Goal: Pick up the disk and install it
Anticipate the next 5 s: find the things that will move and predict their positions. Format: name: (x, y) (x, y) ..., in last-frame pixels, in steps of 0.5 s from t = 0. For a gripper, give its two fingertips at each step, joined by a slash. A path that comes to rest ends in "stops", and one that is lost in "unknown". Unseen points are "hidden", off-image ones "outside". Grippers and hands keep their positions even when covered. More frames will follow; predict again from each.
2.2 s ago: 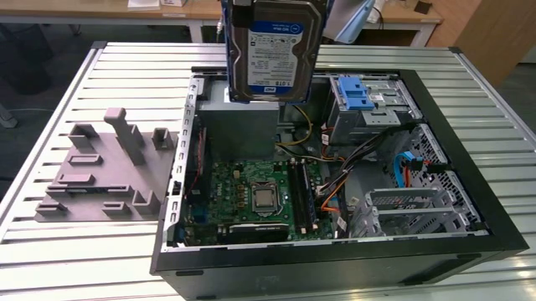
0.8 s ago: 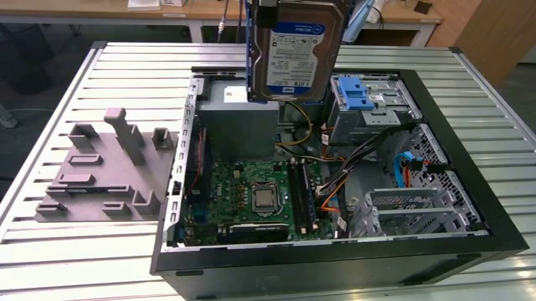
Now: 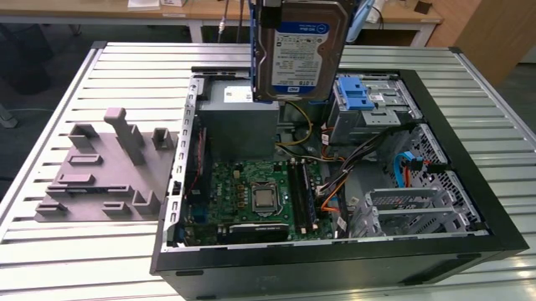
hard disk in blue caddy: (300, 42) (300, 42) (300, 42) (302, 47) (305, 51) (308, 55) (311, 59) (314, 71) (318, 81) (322, 89) (327, 98)
gripper: (271, 15)/(271, 27) (271, 15)/(272, 27) (271, 15)/(272, 27) (272, 17)/(272, 30) (273, 23)/(273, 36) (278, 26)/(279, 39) (280, 30)/(281, 44) (282, 40)/(283, 55) (284, 49)/(286, 65) (291, 53)/(293, 69) (293, 63)/(295, 80)

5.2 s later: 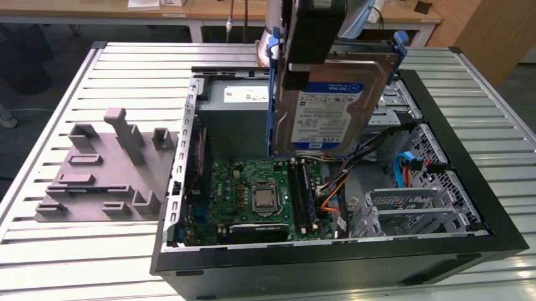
hard disk in blue caddy: (329, 101) (340, 119) (348, 127) (354, 128) (356, 129) (359, 131) (361, 132) (366, 134) (370, 135) stops
gripper: (294, 68)/(296, 86) (299, 87)/(302, 107) (316, 94)/(320, 115) (317, 95)/(321, 115) (318, 95)/(321, 115) (320, 96)/(324, 117) (323, 100)/(327, 121) (330, 102)/(334, 122) (334, 102)/(339, 123) stops

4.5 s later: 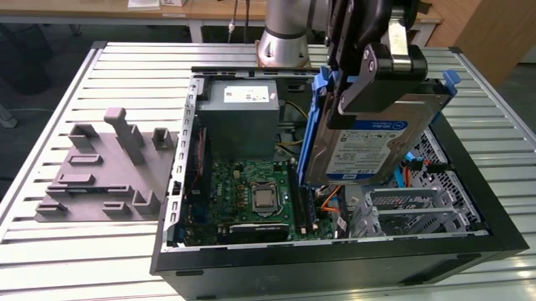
hard disk in blue caddy: (370, 135) (373, 136) (377, 137) (380, 139) (383, 141) (387, 143) (391, 145) (394, 147) (397, 149) (399, 151) (400, 152)
gripper: (334, 103)/(339, 123) (336, 103)/(341, 124) (342, 105)/(347, 125) (342, 109)/(347, 129) (346, 110)/(351, 131) (355, 112)/(362, 133) (360, 114)/(366, 134) (363, 117)/(369, 138) (366, 119)/(373, 139) (368, 121)/(375, 142) (369, 122)/(376, 143)

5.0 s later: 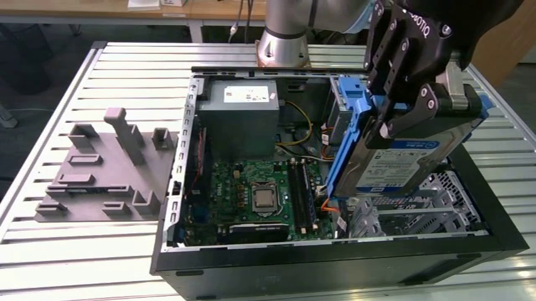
hard disk in blue caddy: (400, 152) (403, 154) (406, 155) (410, 156) (417, 156) (422, 156) (427, 156) (432, 156) (436, 156) stops
gripper: (369, 122)/(376, 143) (371, 122)/(378, 143) (375, 126)/(382, 147) (380, 127)/(387, 148) (391, 127)/(399, 148) (393, 127)/(401, 147) (398, 127)/(407, 148) (404, 128)/(413, 148) (408, 128)/(418, 148) (411, 128)/(421, 148) (413, 128)/(423, 148)

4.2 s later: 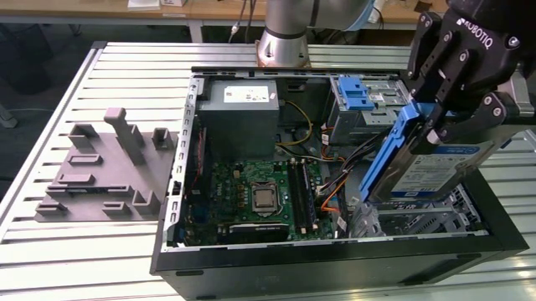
gripper: (410, 128)/(419, 148) (413, 128)/(422, 148) (413, 128)/(423, 148) (415, 128)/(425, 148) (418, 129)/(428, 149) (420, 130)/(430, 150) stops

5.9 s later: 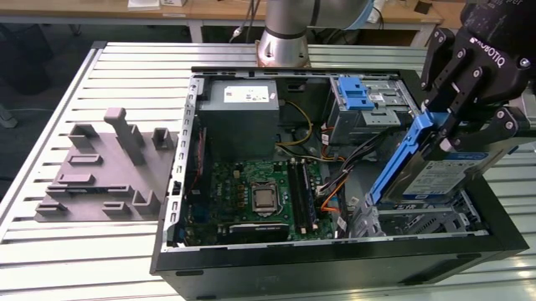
hard disk in blue caddy: (445, 161) (443, 163) (442, 164) (440, 166) (439, 168) (437, 170) (435, 171) (433, 173) (424, 185) (413, 200) (402, 215)
gripper: (422, 135)/(431, 154) (420, 137)/(430, 156) (419, 138)/(429, 158) (418, 141)/(427, 160) (417, 142)/(426, 161) (415, 143)/(424, 163) (413, 145)/(422, 164) (412, 147)/(420, 166) (411, 148)/(420, 167) stops

